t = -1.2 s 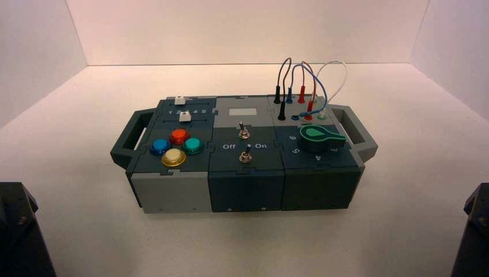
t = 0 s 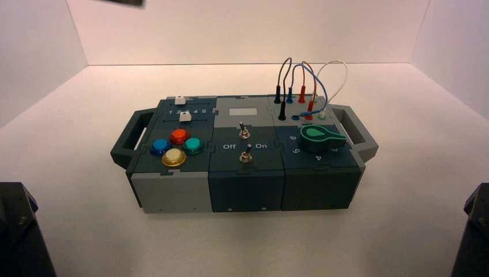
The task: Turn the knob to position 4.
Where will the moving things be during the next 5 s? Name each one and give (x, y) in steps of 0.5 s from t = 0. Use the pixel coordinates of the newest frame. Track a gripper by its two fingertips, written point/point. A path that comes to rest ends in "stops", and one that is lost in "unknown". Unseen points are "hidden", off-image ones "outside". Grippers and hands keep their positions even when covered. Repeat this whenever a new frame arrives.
left gripper: (141, 7)/(144, 4) (181, 57)/(184, 52) (190, 81)/(194, 76) (193, 89)/(198, 84) (195, 97)/(200, 92) (196, 106)/(201, 101) (198, 109)/(202, 104) (197, 111)/(202, 106) (197, 111)/(201, 107) stops
right gripper: outside (405, 23)/(408, 26) (388, 64)/(391, 66) (368, 104)/(372, 106) (357, 121)/(361, 122) (348, 132)/(352, 132) (342, 135)/(345, 136) (338, 143)/(342, 144) (335, 147)/(339, 148) (334, 152)/(338, 152) (335, 146)/(338, 147)

